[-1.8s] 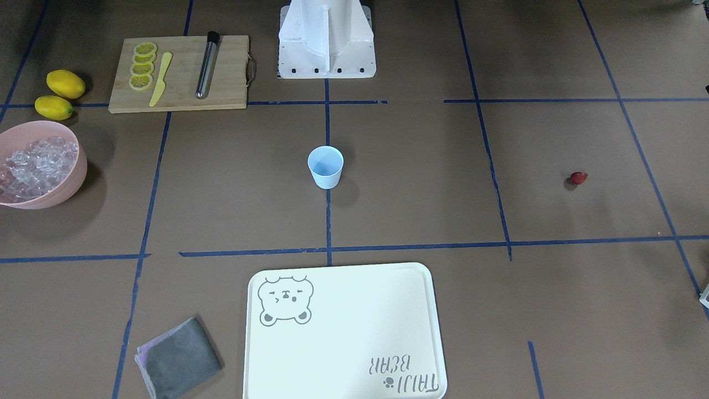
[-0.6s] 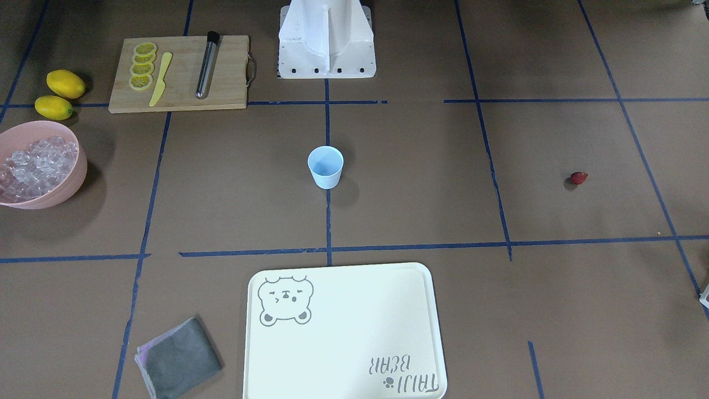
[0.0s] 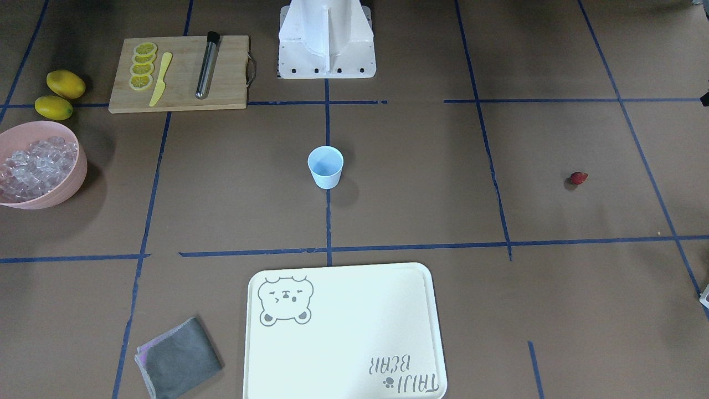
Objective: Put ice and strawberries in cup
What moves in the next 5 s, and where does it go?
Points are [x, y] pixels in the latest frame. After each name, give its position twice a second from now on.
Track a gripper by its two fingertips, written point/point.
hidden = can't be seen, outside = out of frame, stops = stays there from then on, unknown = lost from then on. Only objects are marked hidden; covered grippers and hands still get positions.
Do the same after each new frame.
clear ice cube: [22, 157] [22, 157] [22, 157] [22, 157] [22, 157] [22, 157] [22, 157] [22, 157] [22, 157] [23, 142] [27, 120]
robot's right gripper: outside [25, 128]/outside [32, 132]/outside [33, 144]/outside [36, 145]/outside [40, 145]/[1, 154] [36, 148]/[8, 154] [35, 152]/[14, 157] [32, 154]/[19, 156] [13, 137]/[1, 140] [40, 116]/[28, 118]

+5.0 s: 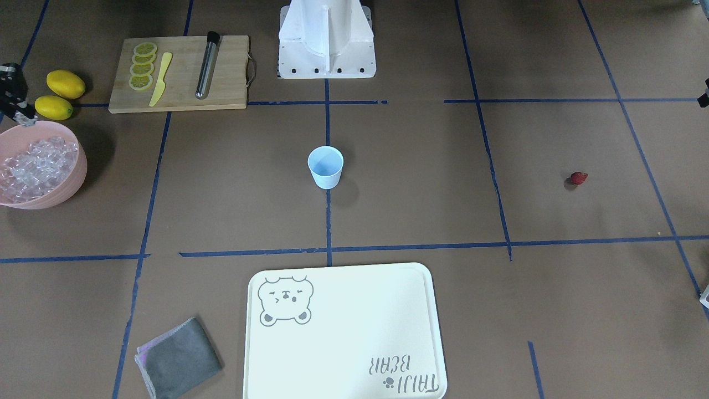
clear ice cube: [24, 120] [142, 134] [260, 148] [321, 156] [325, 157] hidden hidden hidden hidden hidden hidden
robot's right gripper: [37, 116]/[25, 118] [212, 124]/[202, 125] [314, 147]/[304, 148] [331, 154]/[321, 154] [333, 155]/[315, 155] [301, 158]/[271, 158] [159, 167]/[129, 167] [71, 152]/[39, 152] [45, 154]/[10, 147] [53, 164]/[20, 153] [57, 167]/[24, 156]

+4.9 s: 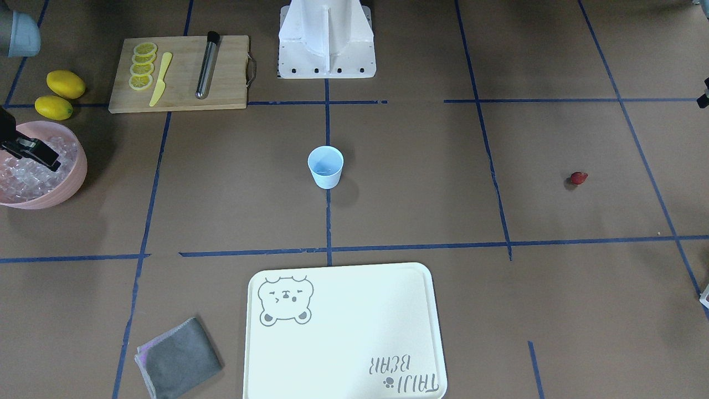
clear ice cube: [53, 167] [53, 167] [53, 167] [53, 167] [53, 167] [53, 167] [69, 162] [164, 153] [246, 145] [288, 143] [318, 149]
robot's right gripper: [57, 166]/[24, 155] [56, 167]/[25, 157] [59, 167]/[30, 157] [59, 166]/[34, 158] [55, 165]/[41, 161] [54, 165]/[42, 161] [56, 159]/[44, 156] [119, 158]/[106, 156] [277, 142]/[265, 140] [324, 141]/[312, 138] [323, 148]/[312, 145]

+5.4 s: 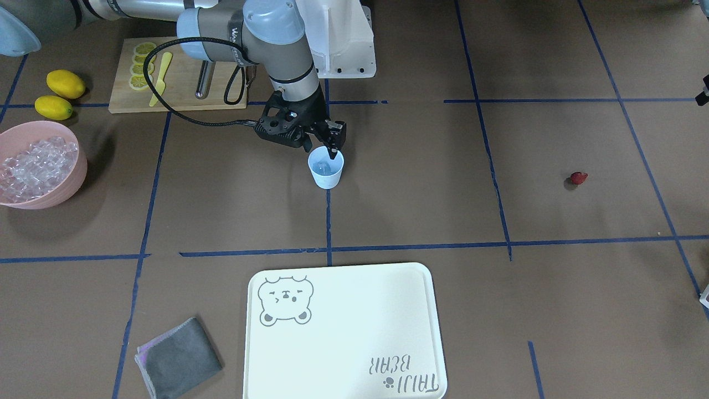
robot's right gripper: [331, 154]/[309, 148] [324, 151]/[292, 142] [225, 147]/[187, 138] [123, 146]/[77, 146] [56, 150]/[4, 156] [47, 168]/outside [42, 173]/outside [43, 173]/outside [46, 172]/[5, 176] [39, 174]/[15, 177] [33, 172]/[21, 173]

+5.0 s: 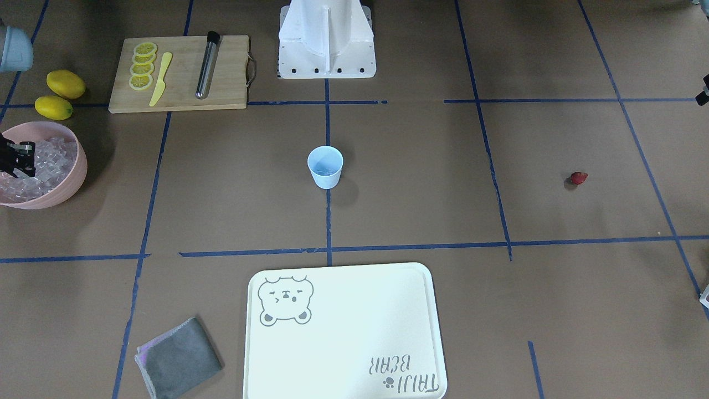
clear ice cube: [23, 175] [108, 158] [192, 140] [252, 136] [288, 145] [315, 154] [322, 164] [327, 171] stops
robot's left gripper: outside/[682, 101] outside/[682, 101] outside/[682, 101] outside/[682, 102] outside/[682, 102] outside/[682, 101] outside/[682, 101] outside/[682, 101] [703, 109]/[665, 107] [642, 129]/[607, 126] [621, 157]/[586, 154]
robot's right gripper: [33, 172]/[21, 174] [34, 152]/[22, 154] [170, 141]/[159, 142] [290, 134]/[280, 135] [316, 149]/[306, 149] [328, 158]/[318, 158] [333, 158]/[318, 159] [342, 149]/[309, 151] [262, 124]/[226, 124] [120, 126]/[78, 127] [13, 124]/outside

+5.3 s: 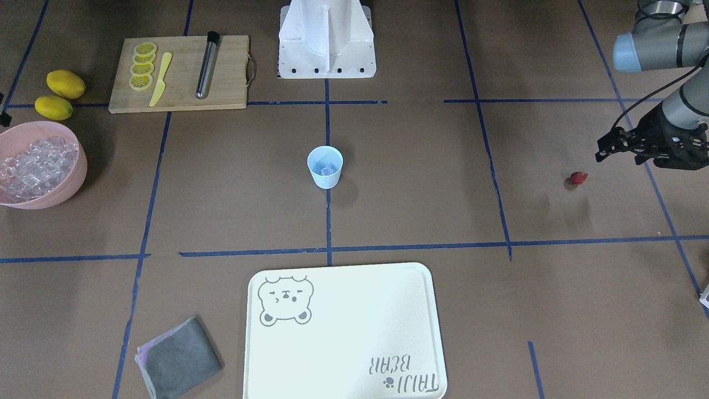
red strawberry: [578, 177] [578, 177] [578, 177] [577, 177] [574, 175] [571, 174] [487, 161] [413, 149] [372, 149] [345, 158] [327, 164]
robot's left gripper: [603, 163]/[569, 160] [587, 170]/[553, 169] [585, 172]/[553, 171] [583, 175]/[553, 175] [574, 176]/[559, 176] [561, 171]/[550, 170] [513, 165]/[502, 165] [397, 146]/[386, 146] [338, 150]/[326, 150] [328, 152]/[315, 152] [340, 149]/[309, 148]

